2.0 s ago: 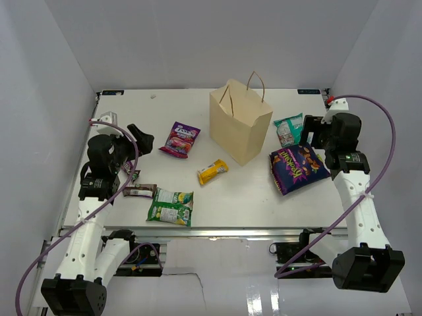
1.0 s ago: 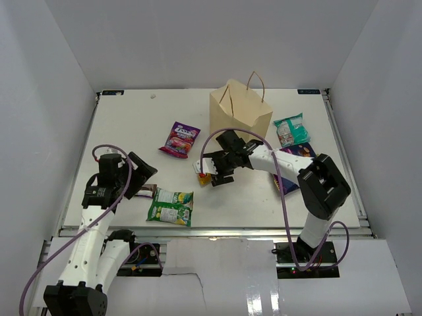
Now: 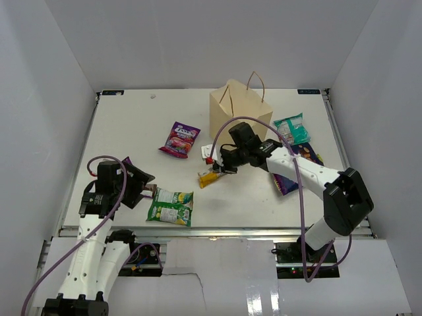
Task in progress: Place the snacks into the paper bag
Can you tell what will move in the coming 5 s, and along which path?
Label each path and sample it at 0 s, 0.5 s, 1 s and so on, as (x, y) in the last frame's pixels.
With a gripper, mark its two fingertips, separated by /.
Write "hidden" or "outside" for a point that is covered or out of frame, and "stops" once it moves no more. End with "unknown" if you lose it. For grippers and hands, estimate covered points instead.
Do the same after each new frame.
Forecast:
yellow snack bar: (213, 175) (212, 173) (212, 174) (215, 145) (245, 80) hidden hidden hidden hidden hidden hidden
large dark blue chip bag: (298, 168) (298, 168) (298, 168) (298, 168) (298, 168) (298, 168) (298, 168) (299, 167) (294, 165) (279, 144) (276, 111)
tan paper bag: (240, 122) (240, 122) (240, 122) (240, 122) (240, 122) (238, 122) (238, 122) (238, 122) (238, 122) (233, 120) (229, 120)
robot's left gripper: (143, 194)/(153, 177) (146, 187)/(157, 171) (149, 183)/(160, 168) (156, 174)/(167, 161) (155, 174)/(166, 161) (145, 195)/(155, 179) (144, 203)/(154, 186) (145, 205)/(154, 188) (145, 205)/(155, 189) (144, 194)/(156, 178) (145, 191)/(157, 177)
robot's right gripper: (213, 173)/(212, 169) (216, 184)/(210, 166) (212, 175)/(212, 174) (216, 139)/(216, 136) (245, 86)/(248, 84) (255, 107)/(274, 89) (272, 179)/(290, 169) (276, 177)/(293, 167) (283, 172)/(288, 170) (283, 144)/(288, 142) (283, 111)/(287, 109)

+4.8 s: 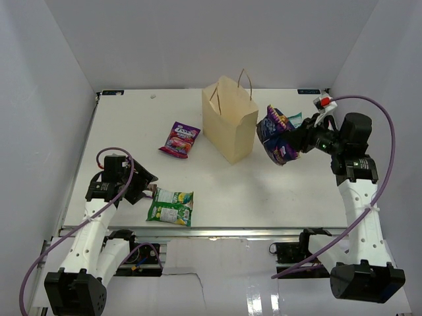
large dark blue chip bag: (278, 135) (273, 86) (257, 77) (240, 81) (223, 130) (223, 133) stops
purple Fox's candy bag: (180, 140) (180, 140) (180, 140) (180, 140) (180, 140) (180, 140) (177, 141) (170, 113) (198, 78) (218, 70) (215, 62)
robot's left gripper: (145, 193)/(156, 178) (146, 190)/(157, 176) (147, 187)/(159, 173) (151, 182)/(163, 167) (158, 167)/(168, 150) (159, 133)/(176, 130) (175, 139)/(175, 139) (161, 112)/(161, 112) (187, 67)/(187, 67) (211, 73)/(211, 73) (204, 60)/(204, 60)
robot's right gripper: (282, 134)/(286, 132) (281, 83)/(284, 80) (250, 56)/(252, 53) (244, 77)/(246, 75) (238, 94)/(251, 85) (261, 120)/(275, 102) (272, 141)/(286, 126) (272, 149)/(286, 135) (272, 151)/(287, 137) (272, 155)/(287, 142) (272, 156)/(287, 143)

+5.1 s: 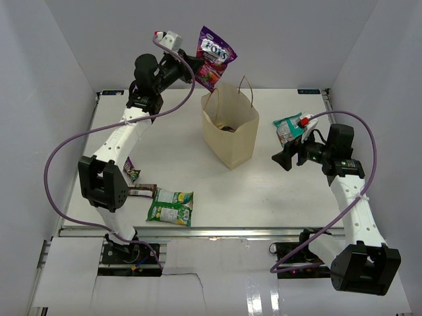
purple Fox's candy bag: (213, 59) (208, 52) (217, 66) (225, 110) (226, 122) stops
teal snack packet: (291, 130) (291, 130) (291, 130) (291, 130) (291, 130) (294, 129) (294, 129) (294, 130) (296, 139) (291, 130) (251, 101)
robot's left gripper: (203, 60)/(203, 60) (199, 59)/(199, 59) (207, 64)/(207, 64) (213, 82)/(219, 88) (184, 72)/(201, 78) (154, 155)/(171, 151) (154, 174)/(170, 167) (153, 178)/(169, 170) (153, 178)/(168, 170) (150, 176)/(165, 167) (144, 175)/(159, 163)
robot's right gripper: (272, 156)/(287, 143) (272, 157)/(287, 144) (272, 157)/(287, 145) (274, 157)/(290, 144) (286, 138)/(307, 138) (289, 129)/(306, 124) (291, 126)/(306, 116) (290, 125)/(298, 119) (294, 133)/(295, 133) (292, 122)/(293, 121) (239, 79)/(241, 77)

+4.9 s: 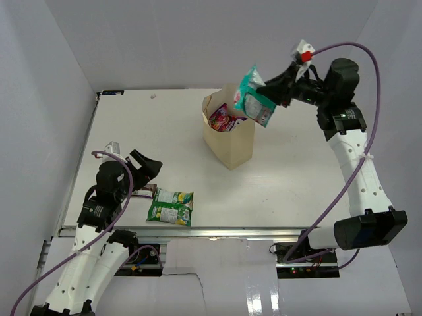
teal snack packet: (255, 97) (240, 110) (226, 123) stops
small purple and brown candy packet: hidden hidden hidden (129, 168) (140, 131) (198, 77) (232, 85) (233, 106) (230, 113) stops
green snack bag: (171, 207) (171, 207) (171, 207) (171, 207) (171, 207) (171, 207) (171, 207) (171, 207) (171, 207) (171, 206) (176, 199)
robot's left gripper: (145, 173)/(160, 162) (139, 177)/(152, 164) (131, 184)/(146, 167) (124, 180)/(133, 171) (136, 148)/(136, 148) (206, 65)/(206, 65) (234, 86)/(239, 87) (220, 65)/(235, 68) (130, 147)/(146, 140) (127, 175)/(141, 164) (130, 180)/(143, 169)
robot's right gripper: (258, 87)/(260, 85) (228, 88)/(230, 86) (231, 106)/(250, 87) (255, 142)/(269, 123) (258, 147)/(272, 128) (258, 152)/(271, 133) (261, 153)/(275, 134) (242, 179)/(244, 154) (187, 209)/(189, 188) (166, 208)/(173, 191) (174, 200)/(174, 198)

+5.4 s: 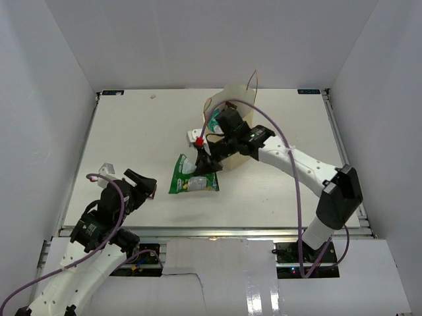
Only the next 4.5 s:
green snack bag: (194, 176) (213, 70) (228, 100) (224, 122) stops
brown chocolate bar: (139, 190) (139, 190) hidden hidden hidden (152, 126) (182, 93) (230, 80) (240, 109) (239, 111)
robot's left gripper: (142, 192)/(154, 180) (148, 193)/(160, 179) (148, 195)/(161, 181) (144, 201)/(157, 183) (135, 200)/(143, 185) (143, 174)/(143, 174) (186, 71)/(186, 71) (234, 83)/(234, 83) (227, 86)/(243, 87) (166, 131)/(188, 133)
robot's right gripper: (193, 175)/(192, 173) (220, 66)/(221, 64) (230, 103)/(231, 101) (228, 116)/(243, 97) (250, 139)/(263, 118) (261, 150)/(275, 131) (262, 151)/(276, 133) (265, 152)/(279, 135) (267, 152)/(283, 137) (284, 144)/(306, 139)

